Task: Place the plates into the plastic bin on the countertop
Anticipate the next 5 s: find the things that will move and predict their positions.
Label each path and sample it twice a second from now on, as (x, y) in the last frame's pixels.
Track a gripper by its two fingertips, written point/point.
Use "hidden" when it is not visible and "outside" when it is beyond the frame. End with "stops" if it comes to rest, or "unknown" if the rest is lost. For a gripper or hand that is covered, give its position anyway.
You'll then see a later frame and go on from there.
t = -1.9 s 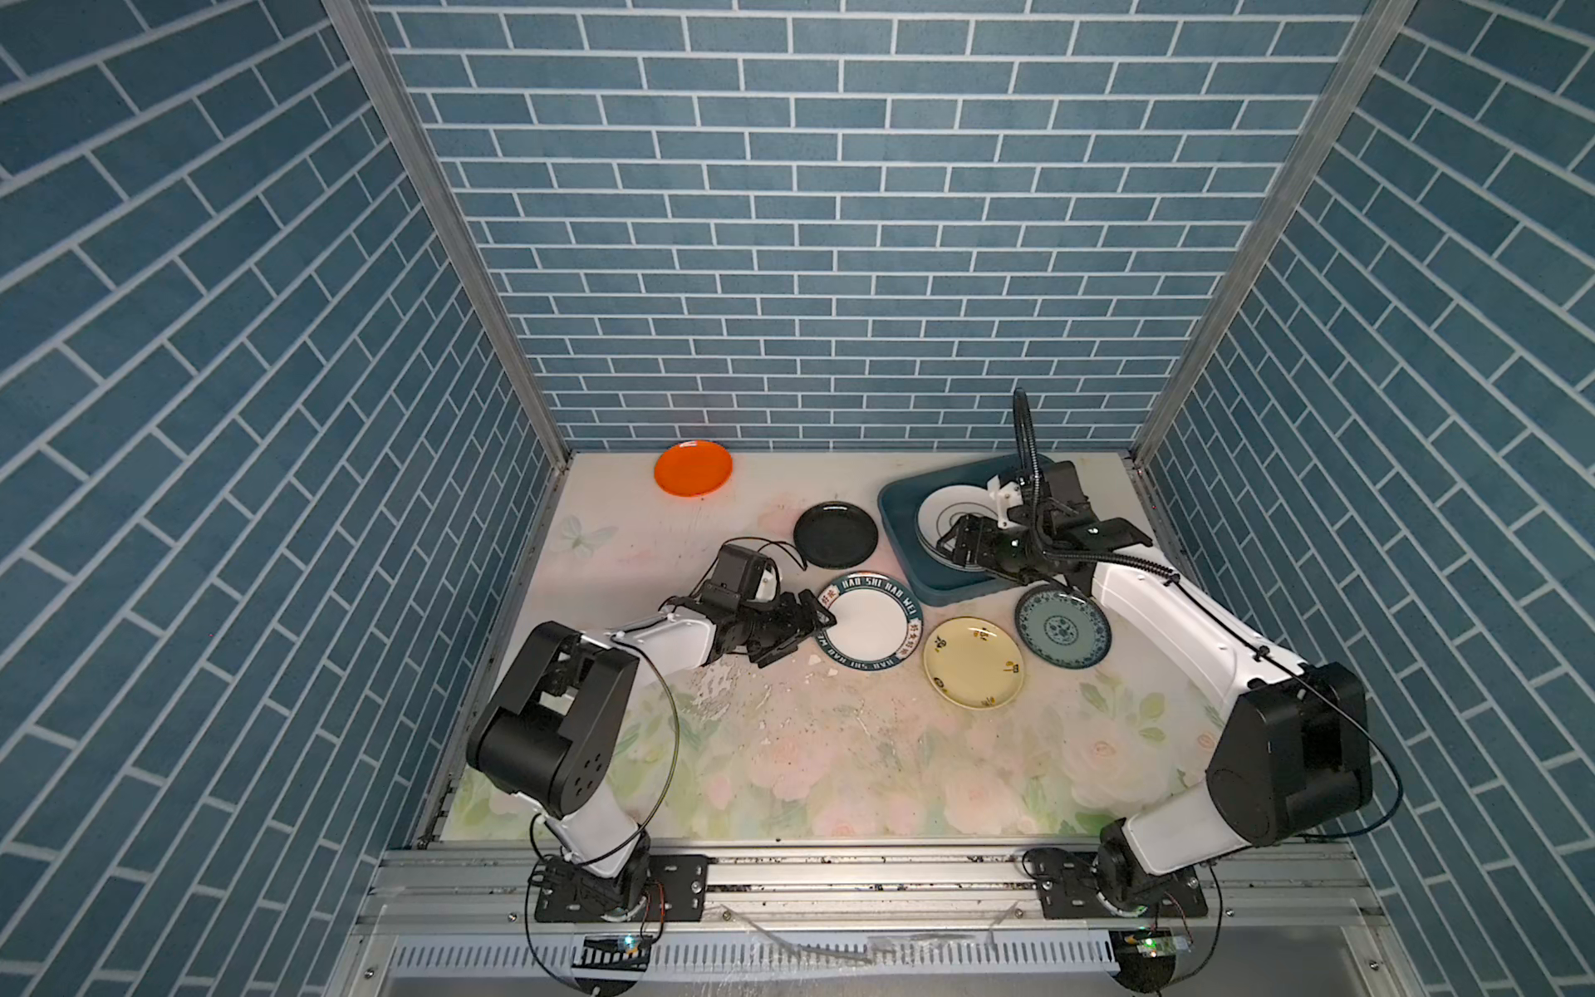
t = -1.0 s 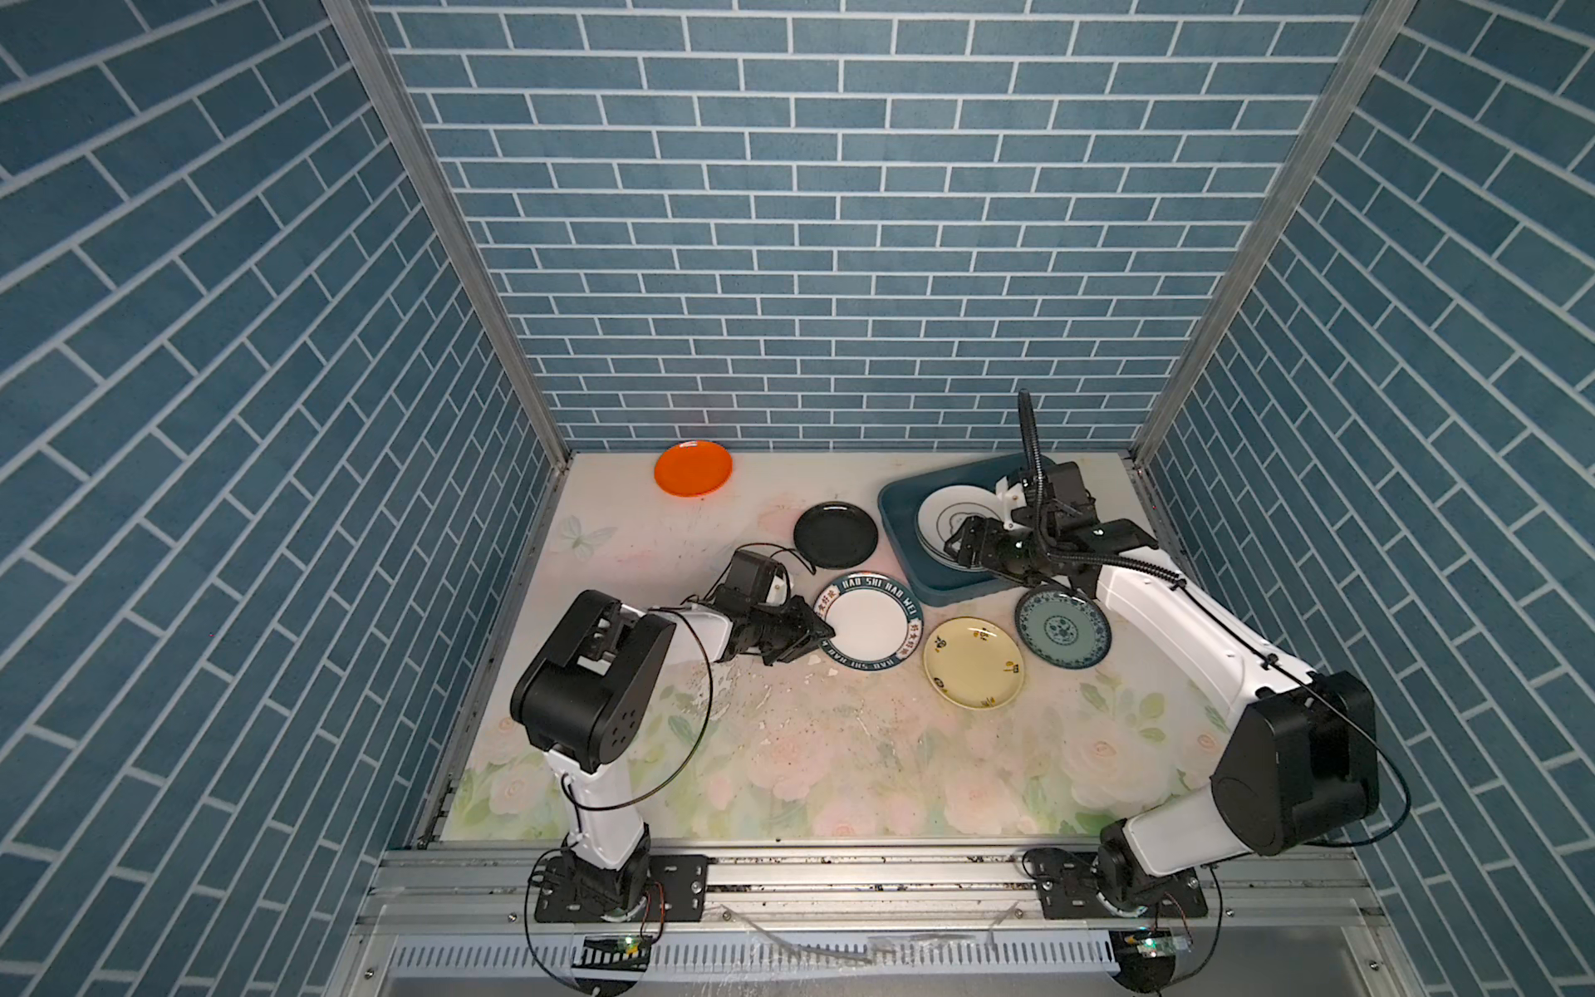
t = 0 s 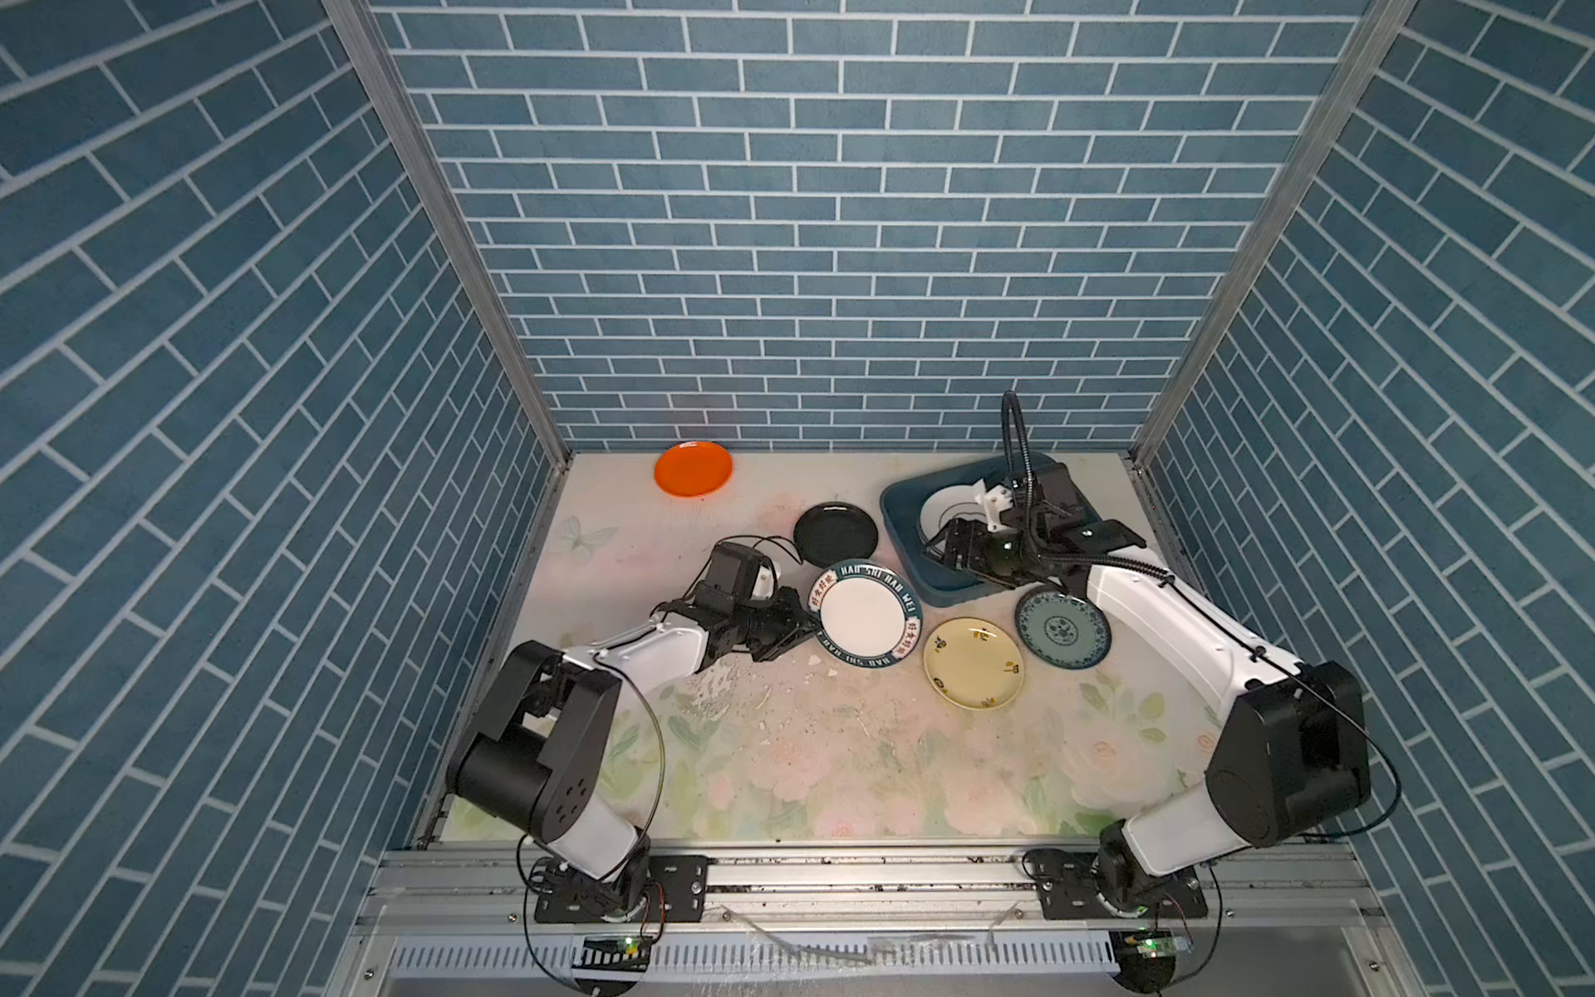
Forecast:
white plate with green lettered rim: (865, 613) (842, 581) (842, 558) (858, 530) (875, 516) (877, 517) (879, 518) (894, 515) (919, 511) (949, 513) (967, 519)
robot's left gripper: (819, 628)/(822, 626) (797, 601)/(799, 599) (796, 579)/(798, 577) (812, 550)/(814, 548) (827, 537)/(829, 534) (828, 536)/(830, 534) (824, 539)/(834, 526) (805, 543)/(837, 507) (806, 532)/(837, 500) (844, 523)/(876, 495) (891, 524)/(925, 499)
robot's right gripper: (923, 551)/(961, 565) (891, 536)/(925, 548) (887, 513)/(921, 525) (915, 507)/(946, 522) (920, 509)/(940, 522) (929, 509)/(935, 514) (932, 512)/(933, 513) (943, 513)/(944, 514) (972, 511)/(973, 512) (1002, 519)/(1003, 520) (1017, 524)/(1019, 526)

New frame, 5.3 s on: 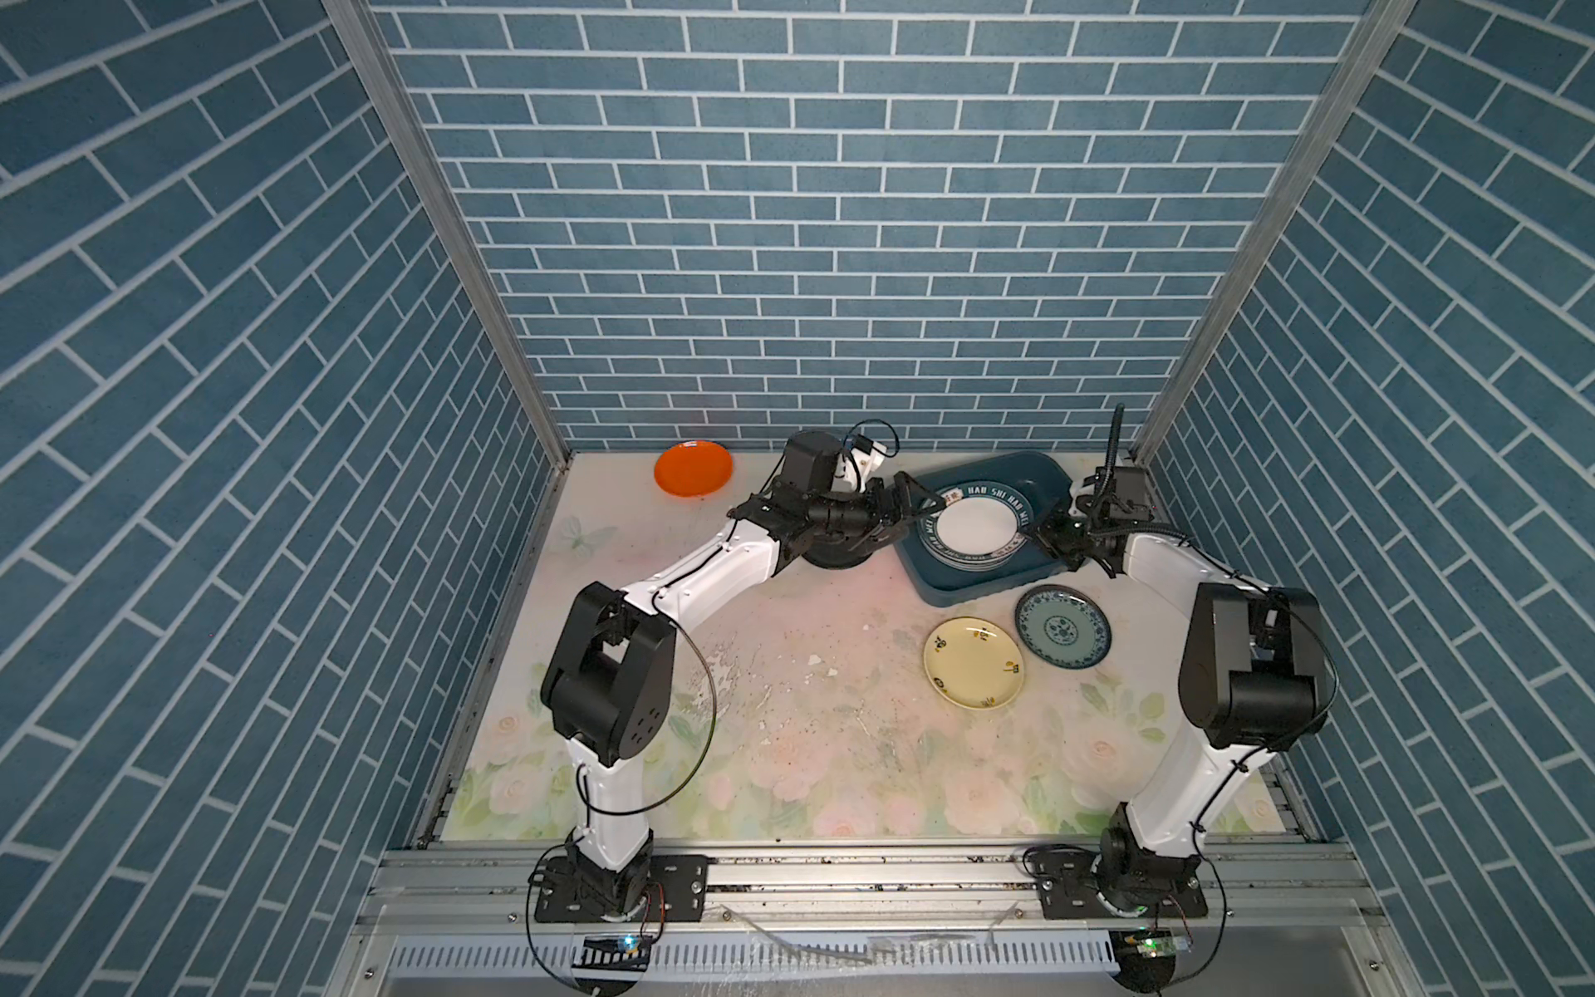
robot's left gripper: (910, 530)/(944, 504) (912, 537)/(947, 507) (913, 536)/(947, 505) (912, 538)/(947, 507) (912, 538)/(947, 507) (910, 543)/(945, 512) (899, 548)/(938, 521) (871, 572)/(916, 552) (878, 646)/(928, 632) (885, 670)/(933, 655) (900, 684)/(944, 667)
robot's right gripper: (1021, 530)/(1022, 531) (1017, 531)/(1018, 532) (1015, 527)/(1016, 528) (1011, 526)/(1012, 527) (1006, 522)/(1016, 535) (1006, 517)/(1026, 537) (1014, 500)/(1043, 524) (1022, 508)/(1061, 532) (1025, 546)/(1070, 567) (1024, 587)/(1071, 607) (1029, 609)/(1075, 630)

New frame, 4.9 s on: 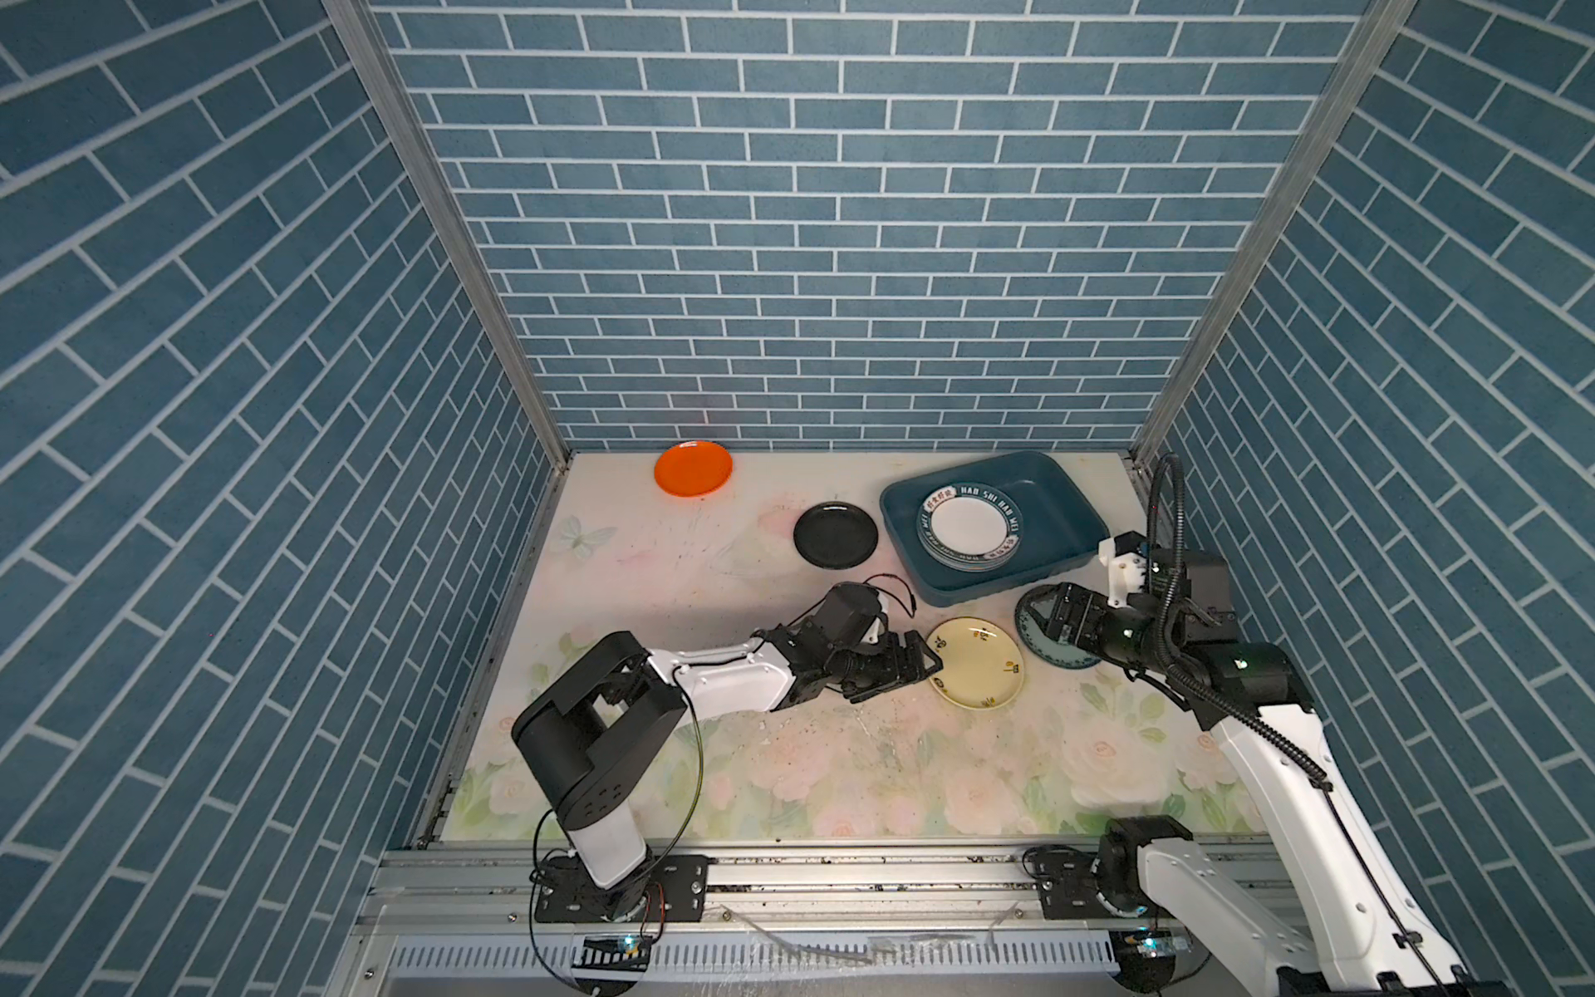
yellow plate: (972, 663) (972, 663) (972, 663) (974, 663) (974, 665) (984, 646) (982, 608) (966, 560) (954, 532) stops
robot's left gripper: (896, 682)/(942, 666) (905, 693)/(938, 677) (926, 684)/(947, 672) (930, 682)/(937, 677) (931, 680)/(933, 678) (938, 660)/(941, 658) (935, 620)/(938, 618) (921, 565)/(923, 563) (906, 548)/(908, 546) stops
robot's right gripper: (1028, 603)/(1074, 623) (1031, 614)/(1077, 636) (1036, 617)/(1083, 640) (1036, 621)/(1083, 644) (1034, 629)/(1081, 655) (1027, 613)/(1073, 641) (1019, 574)/(1057, 600) (999, 538)/(1031, 561) (988, 520)/(1011, 538) (980, 517)/(996, 530) (982, 524)/(988, 529)

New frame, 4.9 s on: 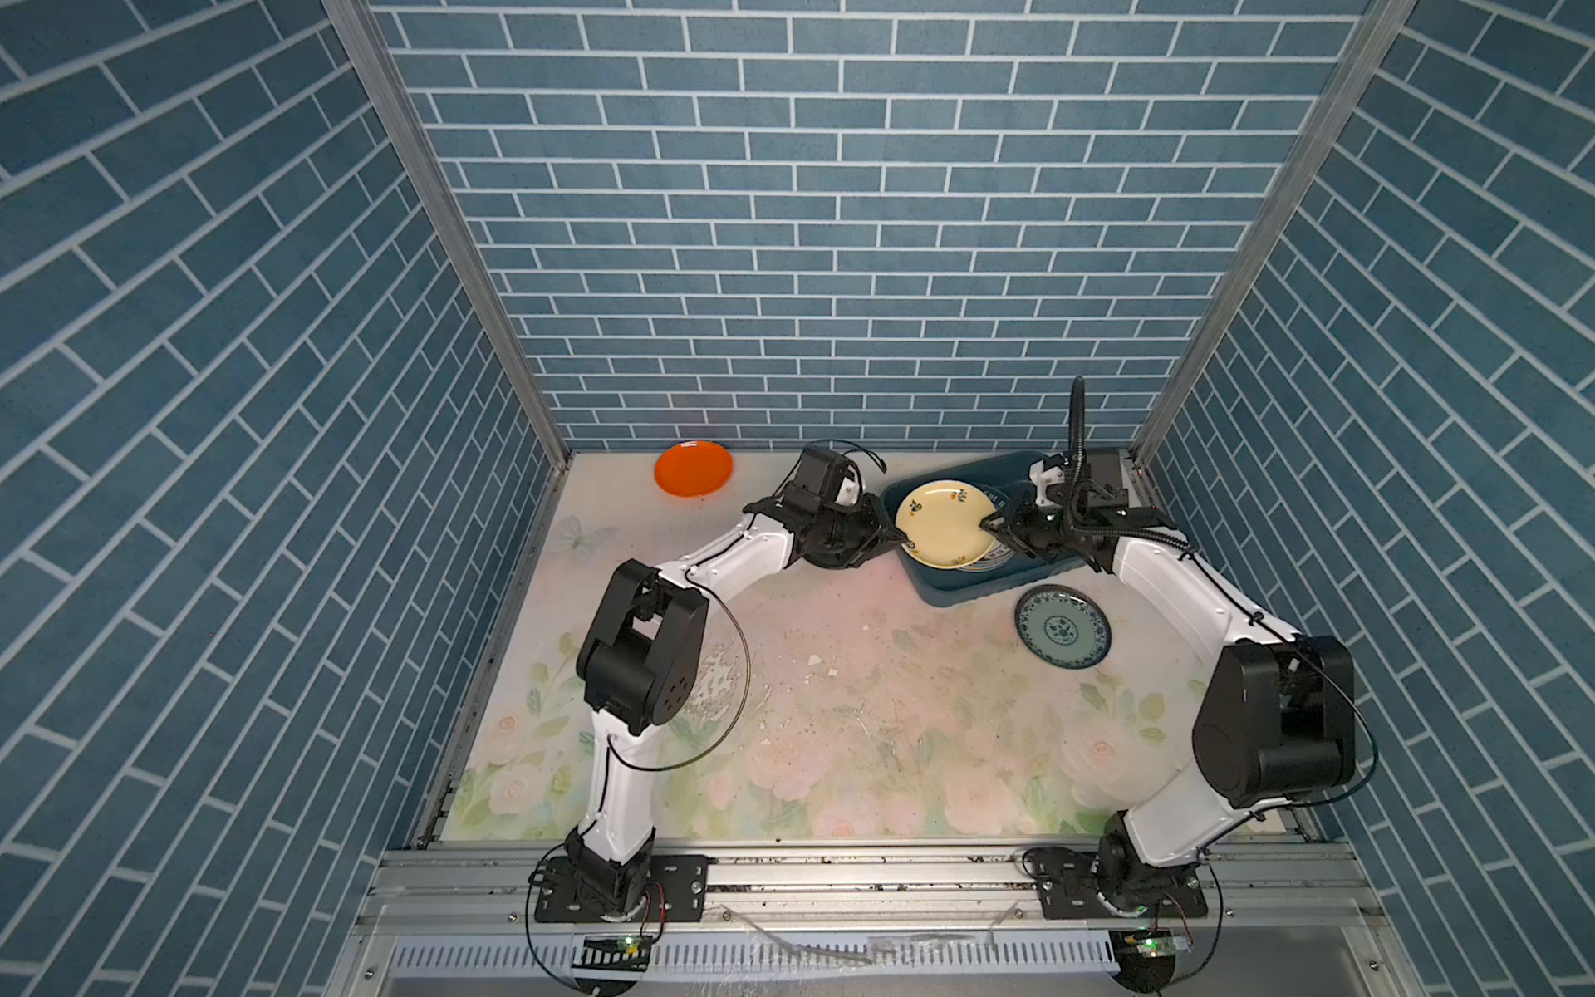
robot's left gripper: (904, 539)/(906, 537) (900, 535)/(908, 527) (857, 530)/(879, 505) (829, 499)/(865, 467) (833, 492)/(867, 462) (832, 491)/(865, 460) (833, 485)/(866, 454) (831, 484)/(864, 453) (831, 489)/(865, 457) (858, 521)/(897, 494) (865, 521)/(904, 494)
robot's right gripper: (981, 523)/(989, 530) (984, 526)/(986, 528) (984, 525)/(986, 527) (991, 519)/(993, 521) (1003, 517)/(1005, 519) (998, 517)/(1000, 518) (993, 517)/(1002, 525) (998, 513)/(1018, 527) (1038, 517)/(1068, 536) (1064, 604)/(1091, 631) (1065, 639)/(1086, 669)

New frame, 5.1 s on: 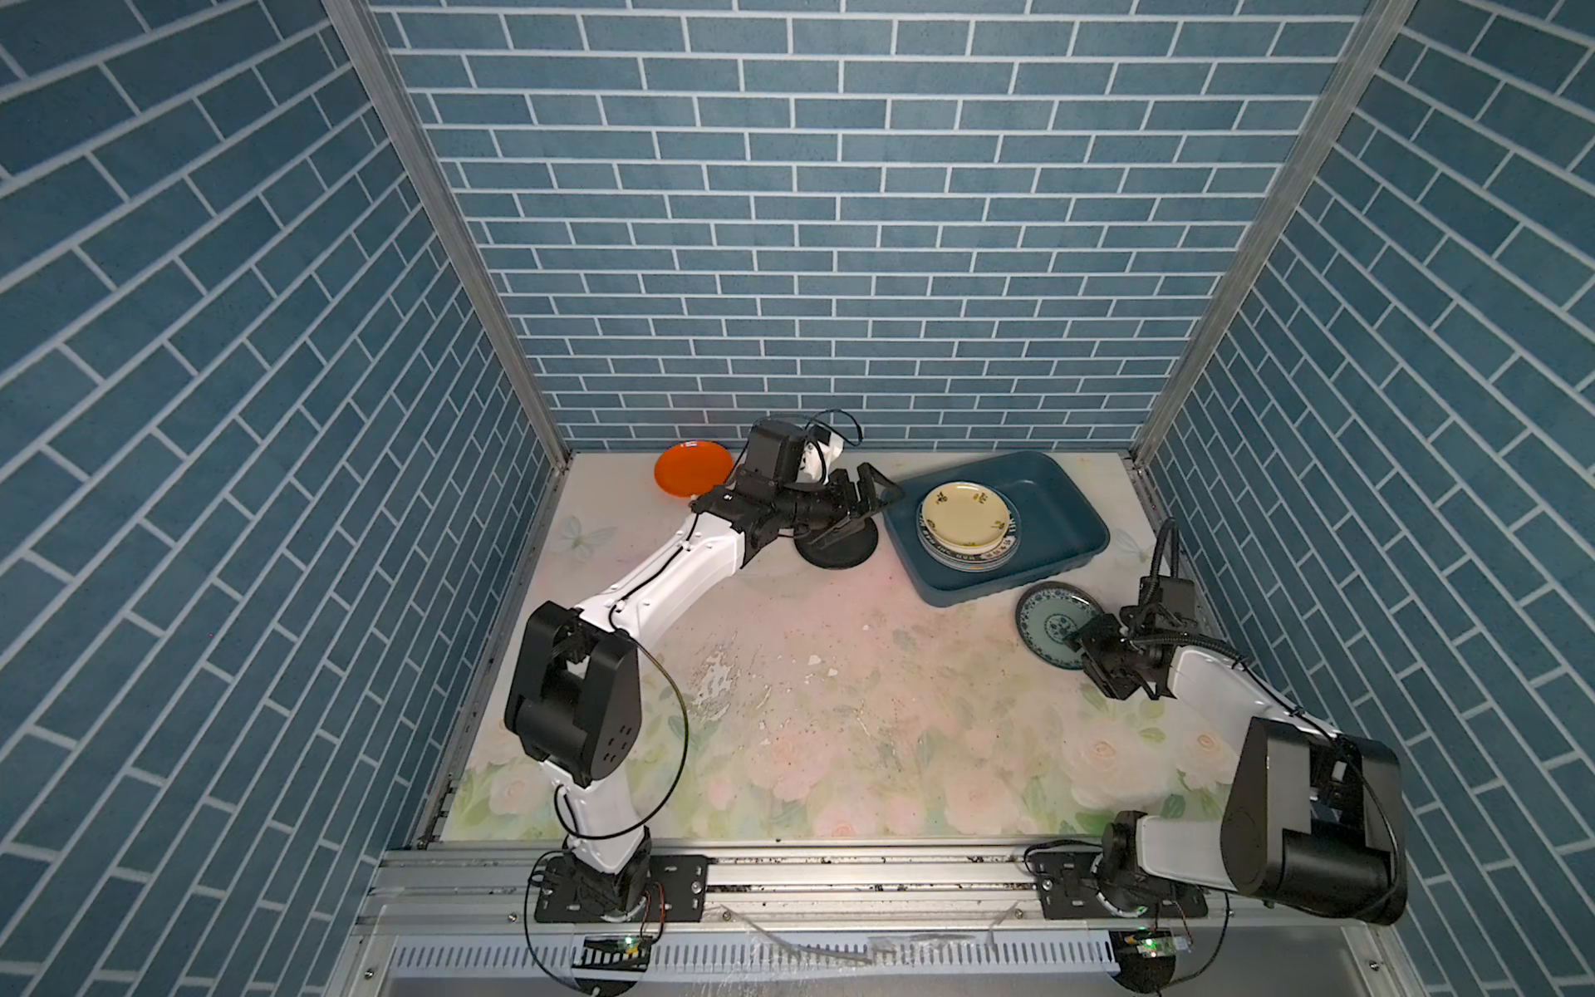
blue patterned plate: (1062, 626) (1062, 626) (1062, 626) (1059, 622) (1071, 607) (1085, 586) (1062, 545) (1008, 508) (977, 501) (962, 508) (964, 512)
robot's left gripper: (865, 521)/(904, 495) (868, 514)/(907, 487) (867, 515)/(907, 489) (865, 514)/(905, 488) (870, 508)/(909, 482) (880, 505)/(918, 478) (878, 505)/(916, 479) (849, 504)/(893, 482) (813, 507)/(860, 485) stops
robot's right gripper: (1067, 640)/(1086, 669) (1078, 636)/(1096, 666) (1075, 648)/(1087, 671) (1078, 658)/(1082, 664) (1102, 640)/(1104, 643) (1129, 621)/(1131, 625) (1102, 567)/(1103, 570) (1043, 526)/(1045, 528) (1009, 519)/(1011, 521) (997, 525)/(999, 527) (992, 521)/(1001, 532)

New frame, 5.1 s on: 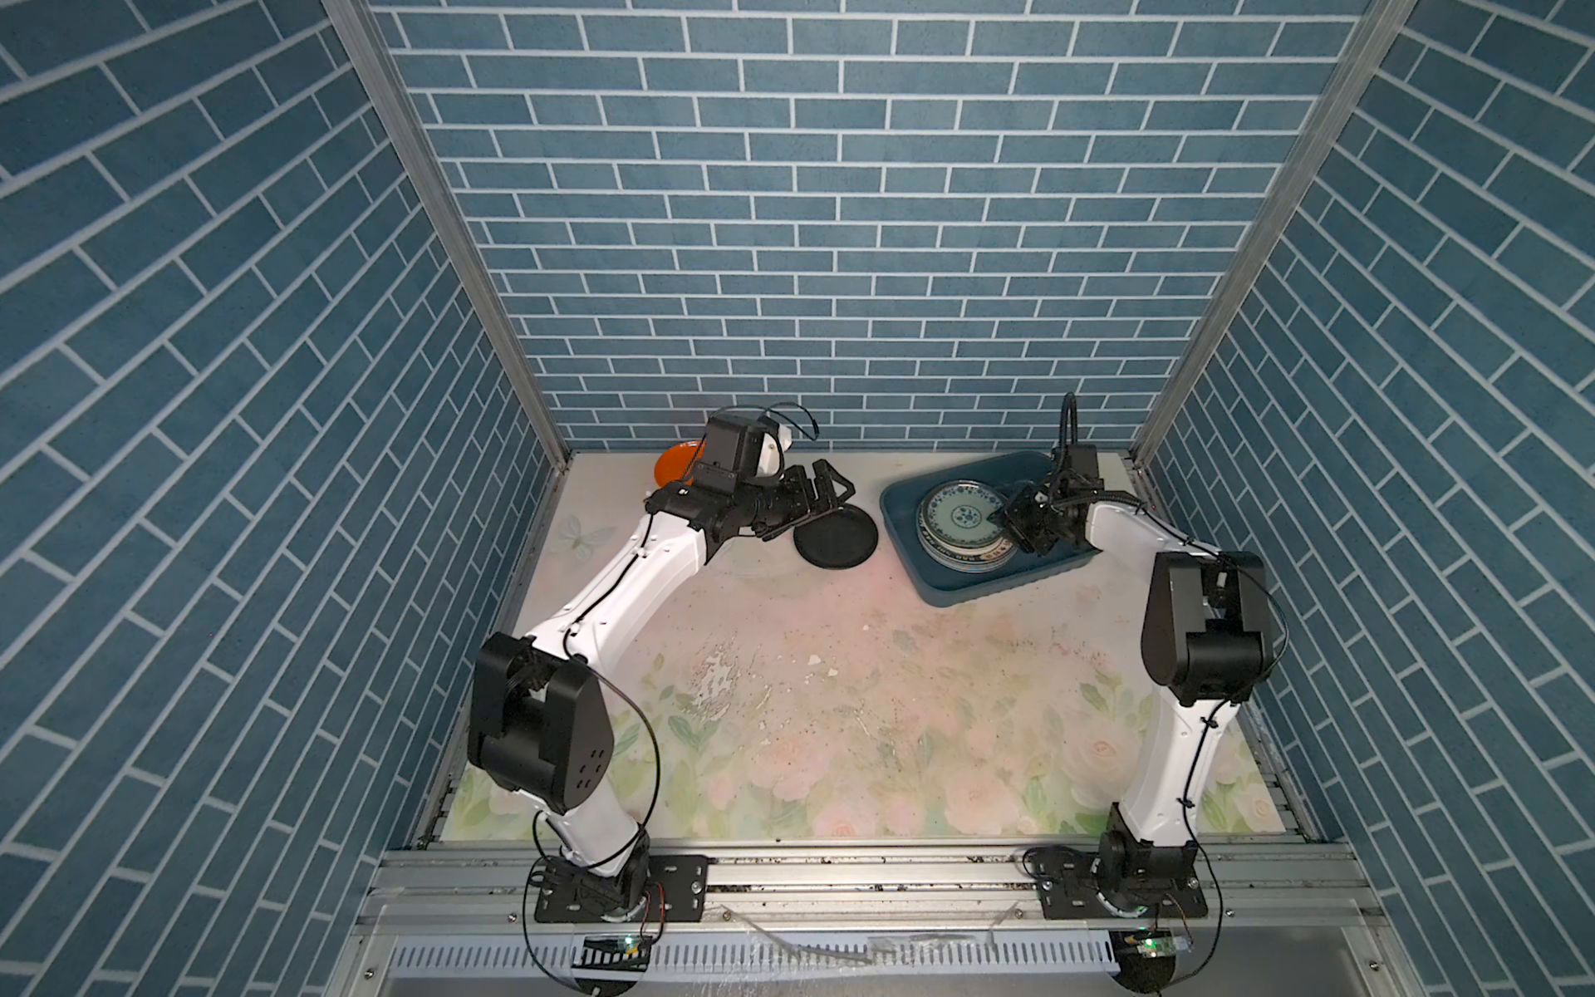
robot's left gripper: (805, 512)/(852, 489) (785, 520)/(831, 493) (778, 536)/(823, 508) (766, 552)/(809, 523) (771, 559)/(813, 532) (778, 573)/(815, 546) (788, 557)/(814, 533) (800, 548)/(812, 536) (803, 547)/(806, 544) (790, 542)/(792, 539) (779, 525)/(781, 523)
robot's right gripper: (989, 518)/(1002, 532) (999, 513)/(1017, 532) (1011, 495)/(1039, 522) (1014, 477)/(1052, 510) (1012, 478)/(1051, 510) (1008, 479)/(1047, 511) (1022, 478)/(1063, 510) (1032, 489)/(1075, 521) (1037, 492)/(1080, 525) (1019, 482)/(1059, 514) (953, 484)/(988, 508)

